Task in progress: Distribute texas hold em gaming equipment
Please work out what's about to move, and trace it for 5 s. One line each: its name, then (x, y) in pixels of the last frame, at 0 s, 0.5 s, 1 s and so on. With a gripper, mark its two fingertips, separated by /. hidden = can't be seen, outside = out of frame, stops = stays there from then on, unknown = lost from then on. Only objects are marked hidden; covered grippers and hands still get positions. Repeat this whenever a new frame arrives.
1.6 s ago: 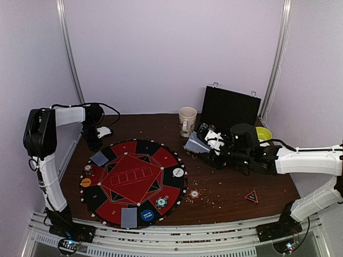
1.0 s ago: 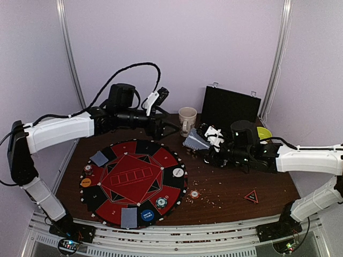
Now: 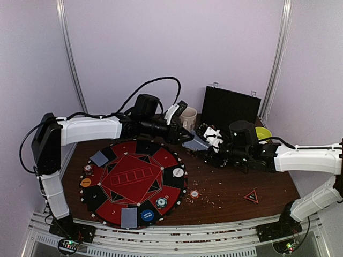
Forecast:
left gripper: (194, 137)/(193, 138) (192, 137)/(191, 139) (190, 136)/(189, 138) (189, 135)/(188, 138) (188, 133)/(187, 136) (186, 132)/(185, 135) (185, 131)/(184, 134) (186, 132)/(185, 134) (188, 134)/(187, 136) stops
right gripper: (202, 139)/(196, 153) (202, 139)/(196, 153) (202, 139)/(196, 153) (202, 139)/(196, 153) (202, 139)/(196, 153) (202, 139)/(196, 153) (202, 139)/(196, 153) (203, 140)/(196, 153) (209, 142)/(199, 155) (211, 143)/(199, 156) (211, 144)/(199, 156)

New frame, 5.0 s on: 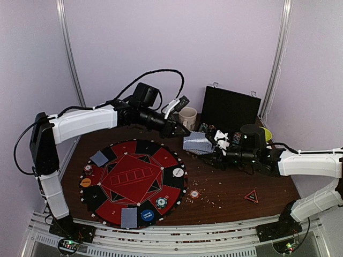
blue-backed playing card: (197, 142) (197, 140) (197, 138) (197, 141) (196, 142) (196, 144) (197, 145) (196, 147) (195, 148) stops

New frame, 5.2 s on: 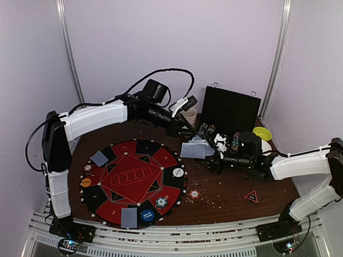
blue-backed playing card: (193, 150) (193, 151) (193, 152) (193, 152) (183, 147) (158, 150) (138, 191) (132, 212) (130, 218) stops
left gripper: (197, 133)/(194, 137) (185, 140)/(183, 144) (182, 144)/(180, 148) (185, 145)/(183, 150) (176, 139)/(174, 142) (151, 139)/(149, 142) (136, 181)/(134, 182) (133, 204)/(131, 203) (133, 211)/(131, 210) (132, 210)/(130, 209) (136, 208)/(133, 206)

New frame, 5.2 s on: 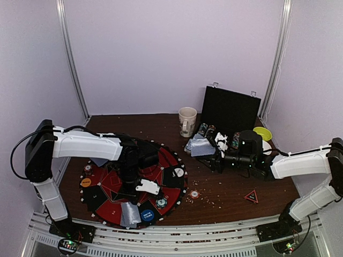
four of clubs playing card: (203, 147) (203, 147) (203, 148) (203, 148) (202, 147) (201, 146) (200, 146) (200, 146) (191, 138) (175, 124) (163, 114)
left gripper: (136, 205)/(132, 202) (135, 202)/(128, 198) (146, 151)/(137, 157) (183, 142)/(177, 147) (198, 142)/(193, 147) (197, 144)/(194, 148) (196, 141)/(193, 145) (194, 141)/(193, 143) (184, 133)/(183, 135) (167, 120)/(166, 122) (149, 118)/(148, 120)

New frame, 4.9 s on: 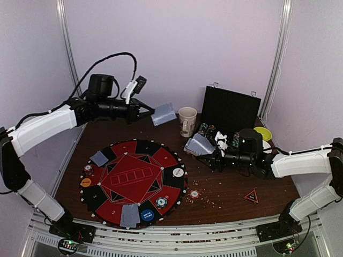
four of clubs playing card: (163, 114) hidden hidden (112, 177) (109, 184) (113, 187) (112, 186) (112, 186) (112, 186) (111, 186) (109, 185)
left gripper: (155, 110)/(154, 113) (135, 137)/(134, 137) (116, 163)/(115, 161) (114, 175)/(112, 172) (112, 182)/(110, 179) (115, 185)/(114, 183) (116, 186)/(114, 182) (117, 188)/(112, 182) (118, 189)/(110, 181) (117, 189)/(107, 181) (116, 189)/(105, 180)

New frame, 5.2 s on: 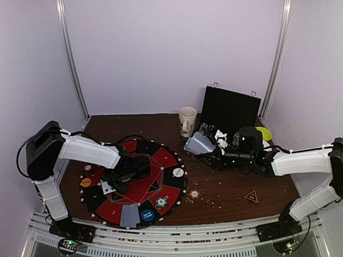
blue-backed playing card: (202, 143) (202, 143) (202, 143) (202, 142) (200, 143) (196, 142) (193, 141) (192, 141) (190, 136) (146, 110) hidden
left gripper: (115, 189)/(104, 179) (116, 190)/(104, 179) (170, 145)/(159, 150) (200, 139)/(188, 146) (196, 143)/(187, 148) (195, 143)/(185, 148) (184, 130)/(181, 133) (186, 133)/(185, 136) (183, 129)/(181, 132) (136, 115)/(134, 117) (108, 170)/(107, 168)

